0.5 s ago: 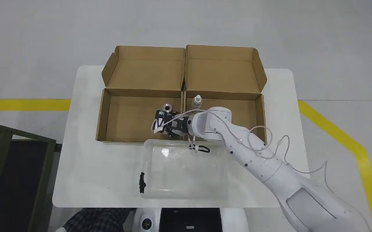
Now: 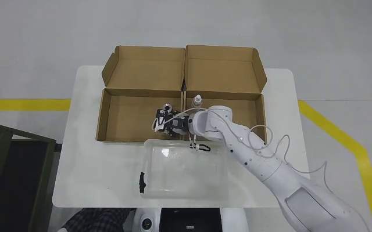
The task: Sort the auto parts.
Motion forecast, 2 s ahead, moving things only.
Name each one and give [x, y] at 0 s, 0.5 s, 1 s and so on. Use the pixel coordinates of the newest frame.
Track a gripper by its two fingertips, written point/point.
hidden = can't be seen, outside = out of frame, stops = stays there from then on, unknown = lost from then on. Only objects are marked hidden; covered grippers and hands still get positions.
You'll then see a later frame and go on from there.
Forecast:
robot's right gripper: [161, 132]/[164, 116] [159, 130]/[163, 111] [157, 126]/[164, 102] [193, 125]/[210, 95] [235, 133]/[268, 105]

